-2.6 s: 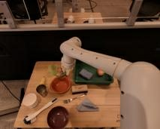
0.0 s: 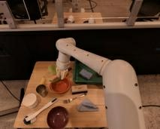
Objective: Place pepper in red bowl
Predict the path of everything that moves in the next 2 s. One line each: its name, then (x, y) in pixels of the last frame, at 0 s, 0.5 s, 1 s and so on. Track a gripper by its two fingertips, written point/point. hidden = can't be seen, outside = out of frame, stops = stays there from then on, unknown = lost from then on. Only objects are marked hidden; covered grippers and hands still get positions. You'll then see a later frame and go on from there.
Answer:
green pepper: (56, 80) (57, 80) (57, 81) (57, 84) (58, 88)
robot's right gripper: (60, 78)/(59, 78) (59, 80)/(58, 79) (63, 84)/(54, 78) (65, 84)/(52, 76) (67, 83)/(54, 75)

